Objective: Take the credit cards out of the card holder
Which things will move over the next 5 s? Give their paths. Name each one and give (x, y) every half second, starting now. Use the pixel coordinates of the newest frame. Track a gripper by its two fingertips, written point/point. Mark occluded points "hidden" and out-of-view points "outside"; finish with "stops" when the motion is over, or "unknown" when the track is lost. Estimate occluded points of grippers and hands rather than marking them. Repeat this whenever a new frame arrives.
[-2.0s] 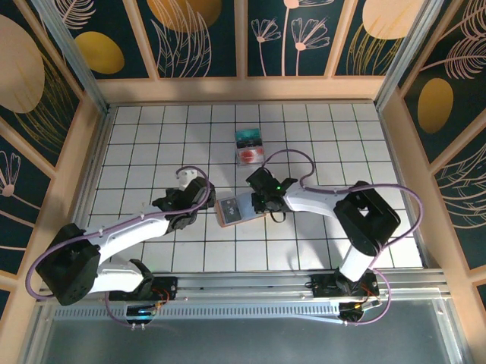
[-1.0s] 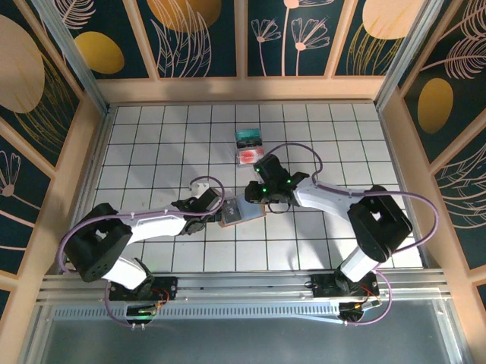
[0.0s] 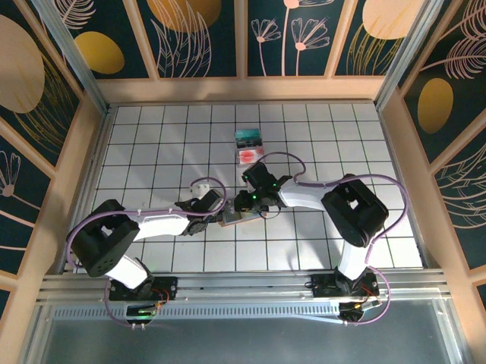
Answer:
black credit card: (232, 210) (232, 210) (232, 210) (232, 210) (233, 207) (233, 206) (234, 205) (240, 202) stops
robot's left gripper: (189, 207)/(215, 206) (189, 207)/(215, 206) (189, 207)/(215, 206) (189, 207)/(215, 206) (189, 207)/(215, 206) (189, 207)/(215, 206) (190, 207)/(215, 206) (189, 206)/(215, 206) (199, 197)/(226, 198) (204, 199)/(229, 202) (202, 201)/(228, 202)
robot's right gripper: (237, 208)/(243, 209) (234, 209)/(239, 209) (236, 209)/(239, 210) (237, 208)/(238, 208) (238, 204)/(239, 204) (239, 203)/(240, 203) (241, 203)/(241, 203) (247, 200)/(247, 200) (247, 200)/(247, 200) (243, 201)/(245, 202) (246, 204)/(246, 204)

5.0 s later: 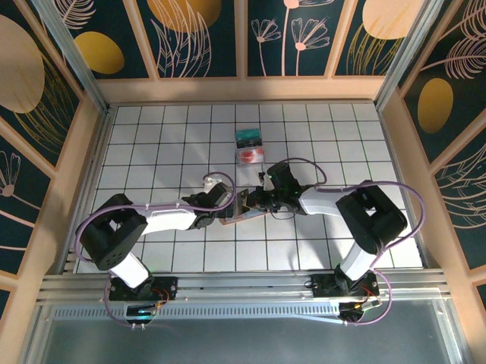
black credit card: (241, 202) (243, 187) (245, 172) (245, 161) (244, 159) (245, 154) (244, 137) (246, 130) (249, 139) stops
robot's left gripper: (202, 201)/(228, 202) (199, 188)/(226, 185) (211, 169)/(233, 167) (232, 164)/(243, 165) (241, 163)/(244, 164) (242, 158)/(242, 158) (239, 142)/(239, 142) (244, 127)/(244, 127) (248, 139)/(248, 139) stops
robot's right gripper: (246, 204)/(246, 204) (254, 188)/(254, 188) (255, 172)/(255, 172) (248, 168)/(248, 168) (247, 168)/(247, 168) (248, 169)/(252, 169) (260, 162)/(271, 163) (275, 157)/(291, 162) (281, 156)/(298, 161) stops

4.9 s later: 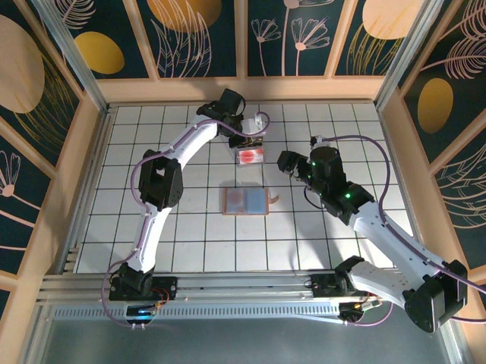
robot's left gripper: (250, 140)/(250, 140) (249, 141)/(249, 141) (249, 140)/(249, 142) (249, 135)/(250, 138) (237, 124)/(241, 134) (198, 135)/(220, 155) (150, 159)/(180, 154) (143, 177)/(169, 164) stops
robot's right gripper: (283, 156)/(300, 161) (283, 155)/(299, 161) (282, 154)/(298, 160) (281, 155)/(297, 160) (276, 165)/(291, 169) (251, 180)/(267, 181) (231, 195)/(245, 193) (226, 203)/(243, 200) (229, 205)/(240, 202) (231, 209)/(238, 206) (226, 210)/(240, 205)

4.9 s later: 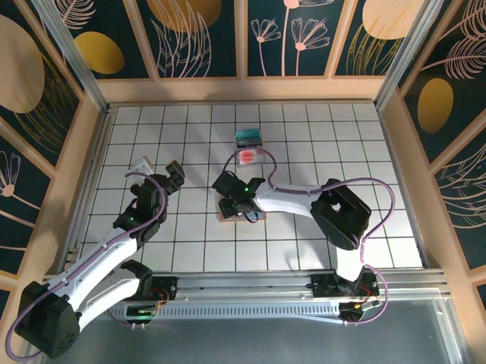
brown card holder with clear sleeves: (242, 207) (242, 207) (242, 207) (246, 206) (251, 204) (254, 204) (257, 204) stops
robot's left gripper: (146, 177)/(171, 163) (147, 177)/(172, 164) (149, 177)/(174, 164) (149, 173)/(174, 160) (149, 171)/(175, 159) (155, 166)/(181, 156) (167, 167)/(195, 161) (192, 180)/(221, 180) (204, 192)/(231, 194) (209, 194)/(235, 193) (209, 199)/(234, 199)
robot's right gripper: (228, 209)/(241, 204) (224, 213)/(239, 207) (228, 212)/(238, 208) (235, 207)/(244, 205) (248, 201)/(258, 199) (264, 203)/(269, 203) (267, 197)/(273, 196) (280, 195)/(286, 195) (288, 188)/(292, 189) (269, 191)/(273, 191) (256, 201)/(261, 202)

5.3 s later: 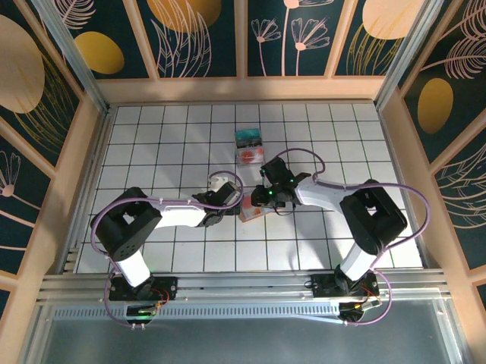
brown card holder with clear sleeves: (260, 203) (259, 203) (256, 206) (254, 206) (251, 206) stops
red and white credit card: (250, 205) (249, 205) (246, 206) (245, 206) (242, 206) (241, 206) (240, 206) (240, 206) (241, 205) (248, 202) (256, 191)
robot's left gripper: (208, 199)/(234, 199) (208, 198)/(233, 199) (206, 197)/(232, 199) (205, 197)/(231, 199) (204, 195)/(230, 196) (201, 200)/(227, 201) (201, 201)/(227, 202) (200, 201)/(226, 202) (200, 201)/(226, 202) (200, 201)/(226, 202) (203, 189)/(230, 187)
robot's right gripper: (254, 202)/(260, 203) (253, 204)/(258, 205) (248, 205)/(251, 205) (246, 204)/(249, 205) (246, 204)/(248, 205) (244, 204)/(247, 205) (242, 204)/(244, 205) (243, 205)/(245, 206) (244, 203)/(245, 204) (254, 202)/(254, 202) (261, 192)/(261, 192)

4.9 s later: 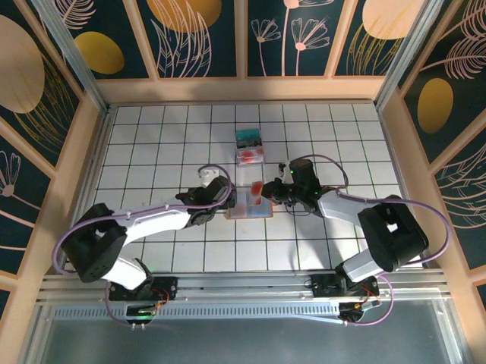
red and white credit card: (256, 193) (259, 177) (257, 174) (255, 170) (254, 167) (252, 162) (253, 146) (254, 143) (253, 146) (252, 150) (251, 153)
robot's left gripper: (202, 192)/(229, 191) (216, 178)/(240, 176) (239, 169)/(252, 169) (246, 169)/(253, 169) (249, 166)/(249, 166) (248, 163)/(248, 163) (247, 147)/(247, 147) (251, 143)/(251, 143) (250, 145)/(250, 145) stops
robot's right gripper: (261, 193)/(261, 193) (264, 179)/(264, 179) (261, 170)/(261, 170) (259, 170)/(259, 170) (259, 169)/(260, 169) (260, 167)/(267, 169) (271, 169)/(284, 173) (278, 168)/(293, 174) (282, 168)/(297, 174) stops

